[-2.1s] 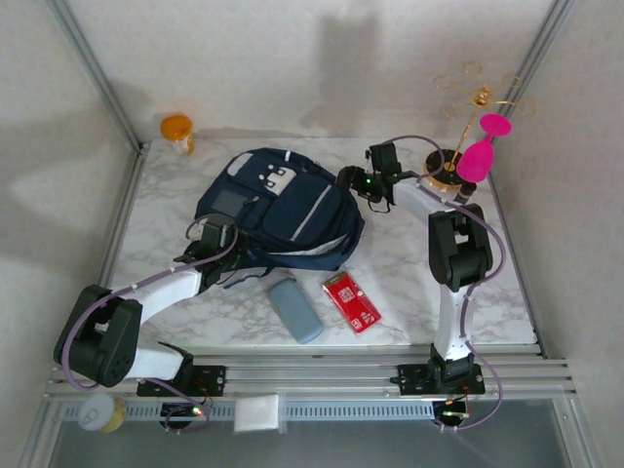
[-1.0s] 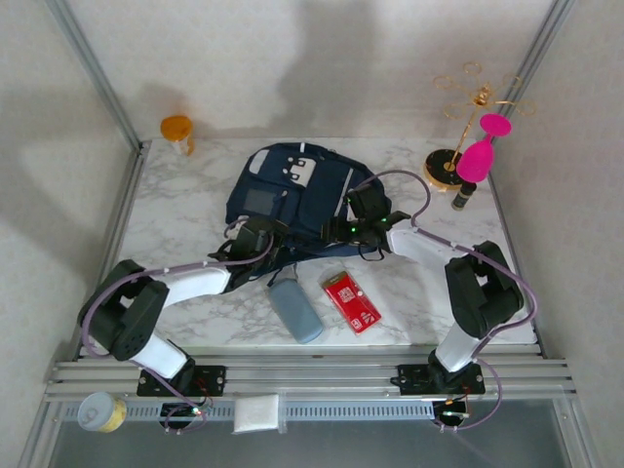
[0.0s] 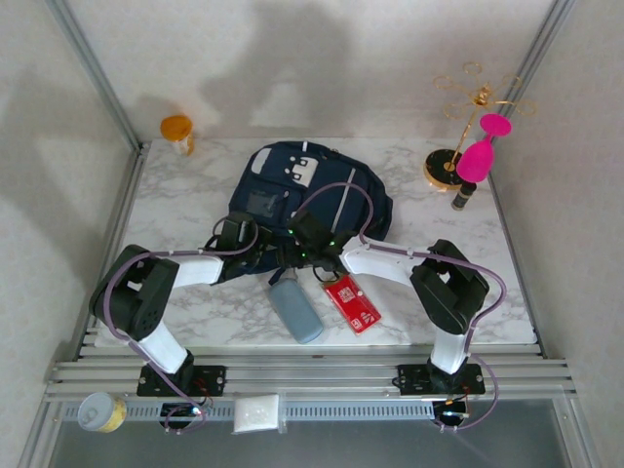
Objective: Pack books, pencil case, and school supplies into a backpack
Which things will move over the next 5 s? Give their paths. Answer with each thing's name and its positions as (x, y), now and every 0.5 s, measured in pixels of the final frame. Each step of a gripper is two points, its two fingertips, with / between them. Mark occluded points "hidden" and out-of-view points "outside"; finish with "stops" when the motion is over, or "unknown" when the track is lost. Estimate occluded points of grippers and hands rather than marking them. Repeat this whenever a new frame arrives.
navy blue backpack: (308, 202) (308, 203) (308, 204) (308, 204) (308, 204) (300, 203) (292, 202) (288, 201) (288, 201) (275, 202) (290, 198)
left gripper: (270, 240)/(268, 246) (269, 234)/(267, 239) (268, 231)/(266, 236) (268, 230)/(266, 236) (267, 229)/(265, 235) (257, 223)/(255, 230) (247, 218)/(244, 224) (259, 226)/(253, 247) (286, 237)/(281, 260) (262, 239)/(258, 249) (278, 225)/(274, 232)
right gripper: (279, 251)/(281, 263) (277, 249)/(281, 261) (278, 247)/(282, 259) (280, 246)/(284, 256) (283, 244)/(287, 254) (290, 249)/(293, 259) (297, 254)/(299, 265) (301, 257)/(302, 268) (299, 257)/(300, 267) (313, 253)/(314, 263) (335, 248)/(335, 258)

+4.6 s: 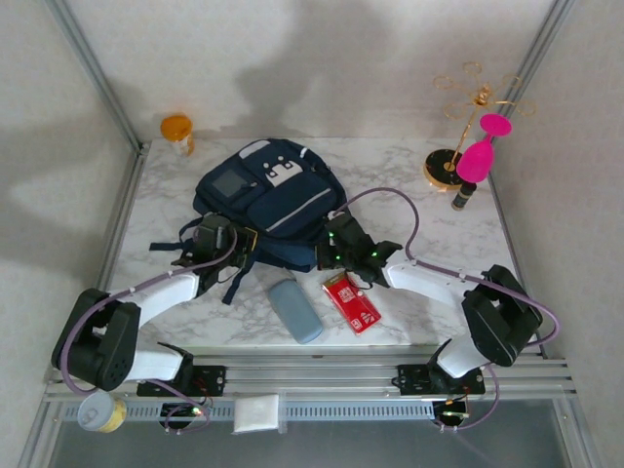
navy blue backpack: (272, 203) (295, 196) (312, 195) (318, 196) (311, 197) (303, 199) stops
left gripper: (255, 239)/(252, 247) (284, 221)/(280, 228) (290, 221)/(280, 239) (285, 221)/(270, 248) (269, 215)/(257, 244) (254, 210)/(243, 241) (292, 238)/(279, 265) (291, 248)/(286, 256) (290, 248)/(286, 254) (287, 245)/(283, 252) (285, 243)/(281, 250)
right gripper: (317, 252)/(318, 262) (340, 247)/(340, 257) (321, 250)/(321, 259) (305, 253)/(306, 262) (310, 253)/(311, 263) (315, 254)/(316, 263) (319, 259)/(324, 277) (318, 254)/(323, 271) (317, 256)/(322, 272) (319, 253)/(324, 267) (322, 250)/(326, 262)

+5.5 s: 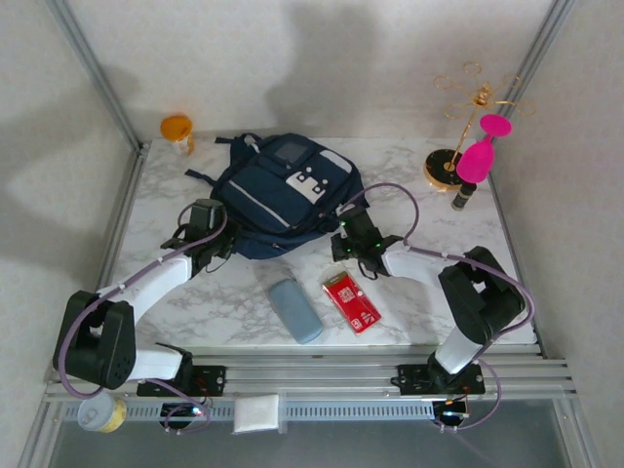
navy blue backpack: (284, 195) (284, 195) (284, 195) (284, 195) (284, 195) (284, 196) (282, 197) (275, 198) (270, 201) stops
left gripper: (240, 232)/(237, 238) (240, 232)/(237, 238) (240, 232)/(237, 238) (240, 232)/(237, 238) (240, 232)/(237, 238) (242, 230)/(239, 236) (239, 229)/(236, 235) (225, 231)/(222, 236) (223, 229)/(219, 238) (244, 225)/(230, 246) (280, 236)/(261, 256)
right gripper: (331, 241)/(334, 257) (286, 263)/(292, 278) (278, 250)/(284, 264) (275, 253)/(281, 264) (279, 254)/(285, 263) (291, 253)/(294, 261) (311, 248)/(315, 256) (336, 238)/(336, 247) (326, 231)/(326, 245) (312, 203)/(313, 220) (322, 196)/(327, 207)

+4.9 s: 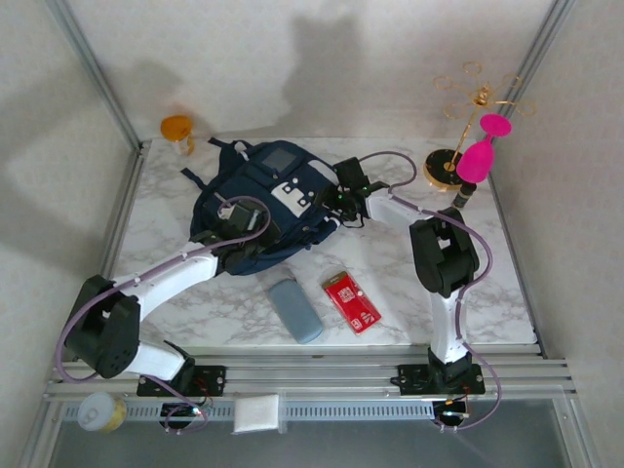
navy blue backpack: (266, 205) (267, 205) (279, 195) (280, 188) (276, 187) (276, 187) (276, 187) (278, 192) stops
left gripper: (279, 236)/(259, 255) (284, 238)/(268, 256) (285, 232)/(279, 238) (285, 207)/(265, 228) (292, 215)/(276, 234) (292, 215)/(276, 234) (294, 217)/(278, 236) (306, 218)/(292, 236) (317, 226)/(306, 237) (321, 231)/(313, 237) (316, 232)/(310, 237)
right gripper: (321, 196)/(326, 208) (326, 198)/(330, 206) (335, 197)/(339, 205) (327, 200)/(334, 212) (321, 184)/(331, 203) (311, 186)/(324, 203) (316, 187)/(325, 202) (319, 190)/(328, 205) (325, 191)/(332, 205) stops

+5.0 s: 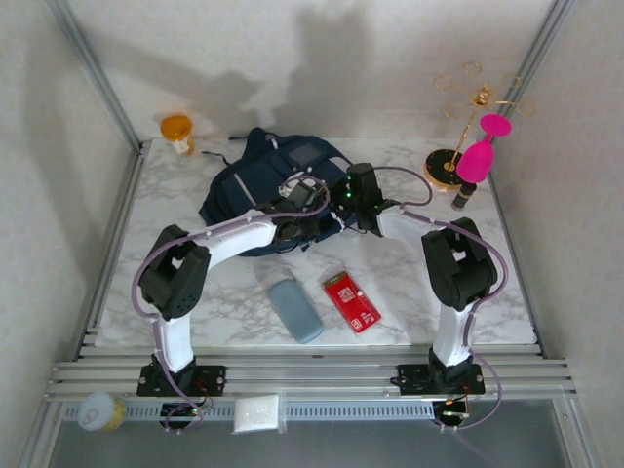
navy blue backpack: (279, 192) (290, 198) (290, 198) (291, 198) (301, 197) (312, 197) (314, 197) (308, 192) (306, 191) (309, 194) (310, 195)
left gripper: (316, 232)/(310, 237) (304, 237)/(298, 241) (304, 238)/(298, 242) (304, 237)/(298, 241) (297, 237)/(292, 241) stops
right gripper: (329, 192)/(334, 205) (332, 188)/(346, 209) (318, 213)/(334, 235) (312, 220)/(324, 236) (331, 207)/(338, 216) (329, 209)/(341, 224) (313, 215)/(329, 236) (304, 208)/(314, 222) (307, 203)/(316, 216) (317, 203)/(333, 223) (314, 207)/(327, 227)

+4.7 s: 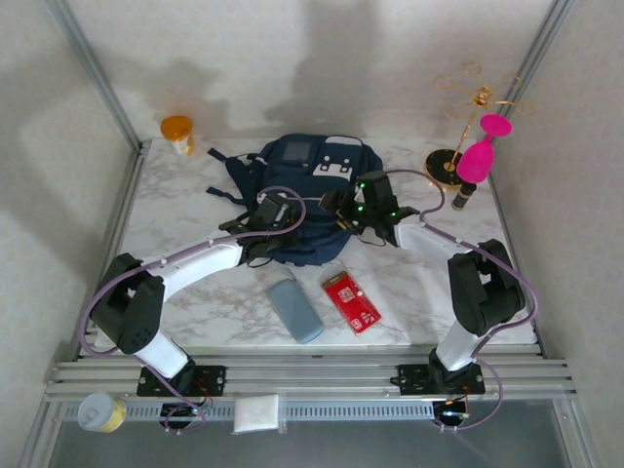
left gripper: (295, 237)/(291, 242) (295, 237)/(291, 242) (290, 231)/(285, 236) (280, 219)/(276, 225) (281, 215)/(277, 222) (285, 222)/(281, 228) (295, 229)/(291, 235) (301, 231)/(297, 236) (290, 224)/(286, 230) stops
right gripper: (321, 203)/(340, 225) (309, 210)/(319, 228) (317, 198)/(324, 207) (329, 189)/(334, 194) (321, 189)/(333, 202) (300, 193)/(318, 214) (297, 194)/(306, 205) (312, 193)/(318, 198) (319, 194)/(325, 199) (318, 196)/(331, 208) (312, 201)/(331, 218)

